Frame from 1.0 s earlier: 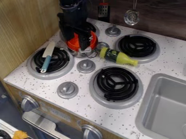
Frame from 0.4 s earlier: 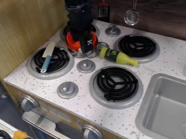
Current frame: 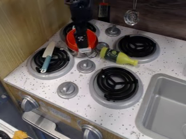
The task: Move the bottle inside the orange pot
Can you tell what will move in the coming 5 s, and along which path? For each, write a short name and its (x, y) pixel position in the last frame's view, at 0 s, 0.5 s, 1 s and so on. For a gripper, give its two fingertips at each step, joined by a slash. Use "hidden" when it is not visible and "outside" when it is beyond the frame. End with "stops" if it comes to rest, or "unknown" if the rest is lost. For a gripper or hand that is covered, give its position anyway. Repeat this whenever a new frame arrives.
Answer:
yellow-green olive oil bottle: (117, 57) (117, 57) (117, 57) (117, 57) (117, 55) (116, 54) (113, 53) (115, 54) (128, 52) (122, 47) (110, 37)
black robot gripper: (83, 48)/(81, 35) (107, 45)/(104, 31) (114, 50)/(113, 36) (116, 56)/(117, 42) (114, 59)/(115, 45) (113, 62)/(114, 48) (112, 62)/(112, 49) (115, 63)/(113, 51) (129, 62)/(125, 50) (123, 57)/(119, 45) (112, 48)/(108, 36)

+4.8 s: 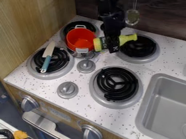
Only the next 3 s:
yellow-green olive oil bottle: (114, 42) (105, 31) (96, 27) (90, 34) (86, 37) stops
black robot gripper: (115, 52)/(112, 40) (107, 41)/(103, 30) (98, 37)/(94, 26) (93, 42)/(89, 32) (89, 44)/(83, 33) (91, 39)/(84, 26) (109, 40)/(94, 30)

